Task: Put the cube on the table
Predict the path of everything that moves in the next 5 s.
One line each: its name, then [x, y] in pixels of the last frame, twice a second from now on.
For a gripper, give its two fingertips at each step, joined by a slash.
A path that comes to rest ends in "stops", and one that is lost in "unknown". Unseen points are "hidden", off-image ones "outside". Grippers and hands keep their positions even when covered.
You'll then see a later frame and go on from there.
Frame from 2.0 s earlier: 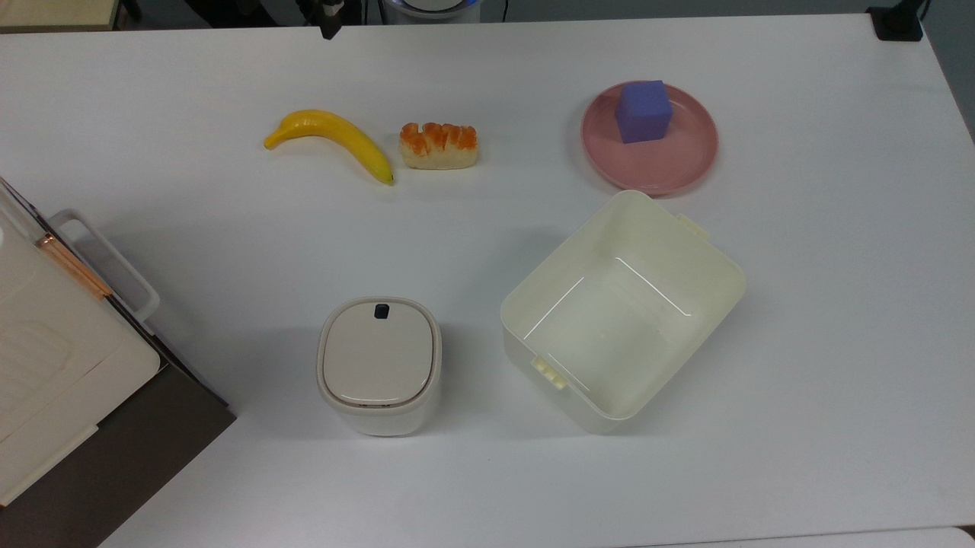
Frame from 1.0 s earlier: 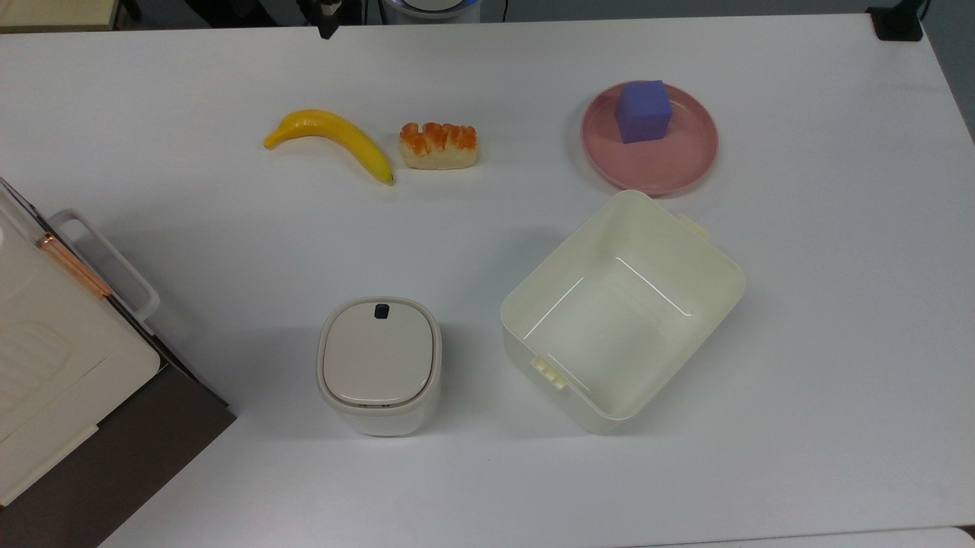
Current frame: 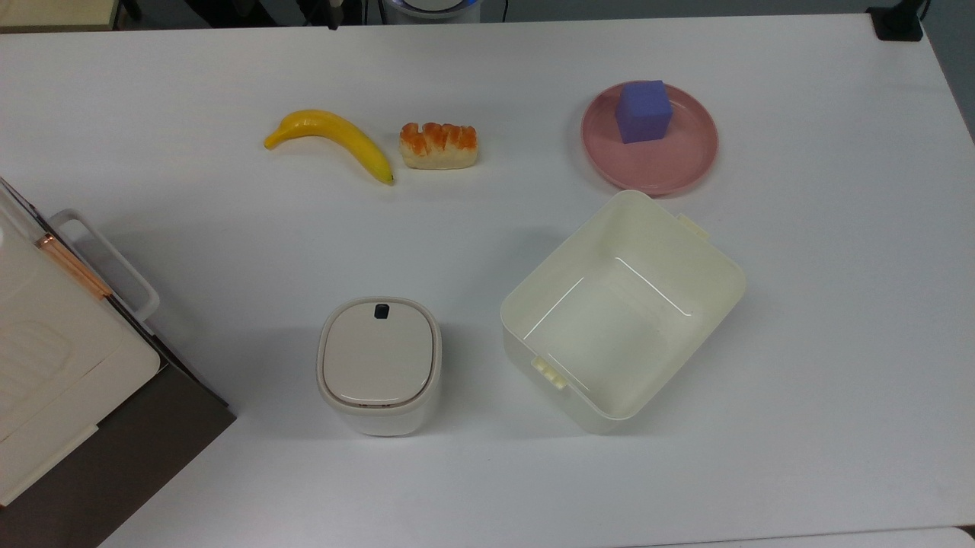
gripper: [249, 10]/[331, 25] [248, 10]/[331, 25] [249, 11]/[332, 25] [249, 11]/[333, 24] [302, 24]/[388, 20] [454, 28]/[535, 17] [592, 19]/[661, 14] [619, 61]/[675, 61] [614, 78]/[663, 78] [610, 85]/[658, 84] [618, 88]/[668, 89]

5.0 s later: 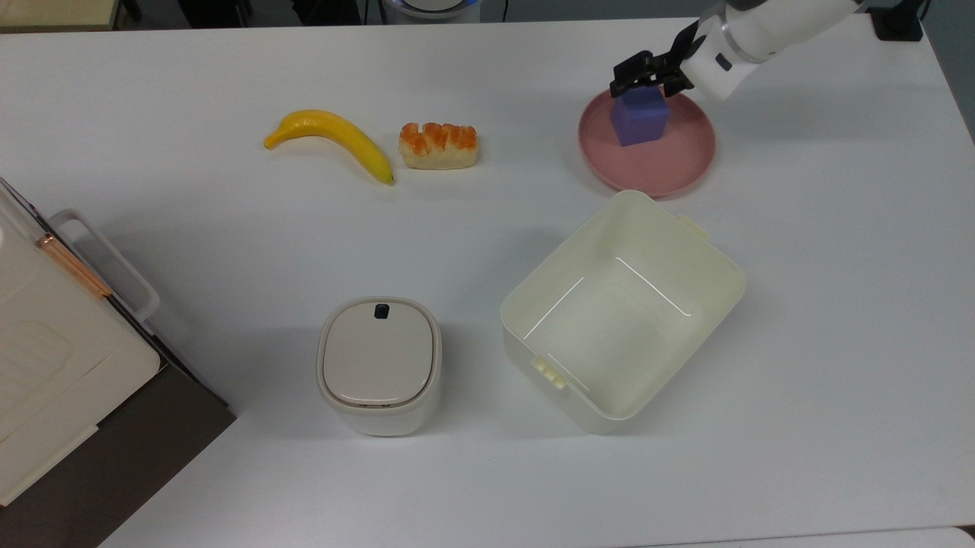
purple cube: [640, 114] [640, 114] [640, 114] [639, 116] [636, 127] [560, 161] [446, 194] [434, 204] [425, 192] stops
gripper: [616, 89]/[666, 89] [620, 86]/[671, 87] [615, 93]/[665, 93] [611, 102]/[654, 101] [618, 106]/[648, 106] [545, 138]/[581, 147] [422, 170]/[458, 188] [391, 166]/[452, 196] [316, 121]/[388, 153] outside/[246, 14] outside/[260, 8]

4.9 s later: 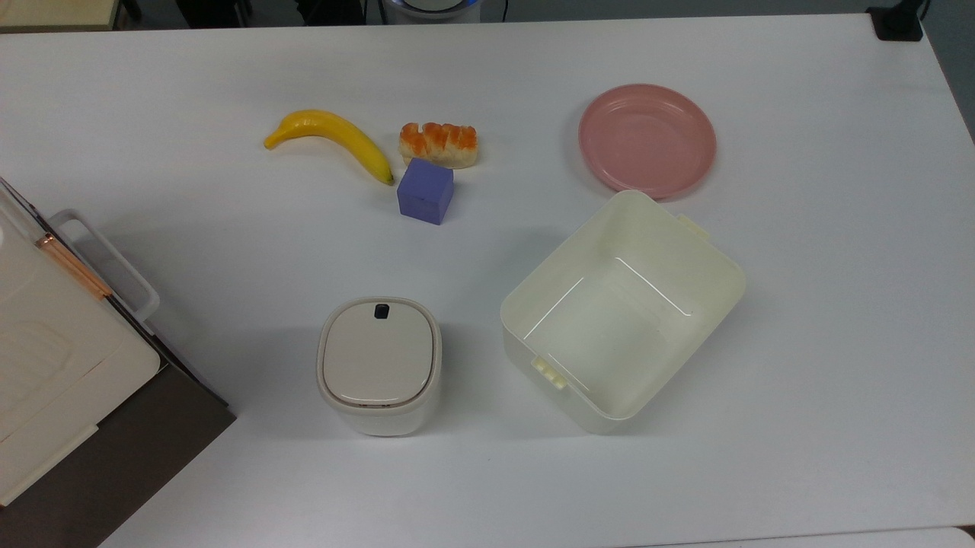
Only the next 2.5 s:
gripper: outside [251, 4]/[326, 29] [252, 11]/[338, 22] [263, 17]/[348, 29] [273, 26]/[355, 42] [261, 25]/[343, 39]

